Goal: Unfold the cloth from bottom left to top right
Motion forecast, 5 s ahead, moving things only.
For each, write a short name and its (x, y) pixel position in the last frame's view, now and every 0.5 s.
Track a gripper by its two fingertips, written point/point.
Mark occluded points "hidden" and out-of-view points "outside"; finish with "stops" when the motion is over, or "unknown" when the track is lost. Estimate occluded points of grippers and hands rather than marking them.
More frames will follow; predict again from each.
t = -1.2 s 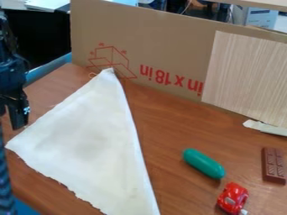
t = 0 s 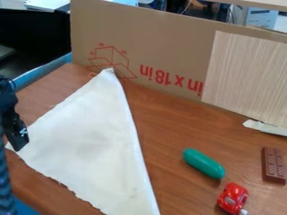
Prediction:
white cloth: (91, 146) (91, 146) (91, 146) (91, 146) (91, 146) (91, 146) (91, 146) (93, 144) (96, 141) (102, 138) (121, 138)
black robot gripper: (0, 139)/(19, 149) (0, 137)/(15, 147) (0, 137)/(13, 146) (0, 139)/(13, 148) (0, 141)/(13, 151) (3, 144)/(12, 150) (7, 147)/(11, 150) (18, 119)/(22, 121) (86, 97)/(91, 97) (163, 80)/(168, 80) (217, 74)/(228, 76)

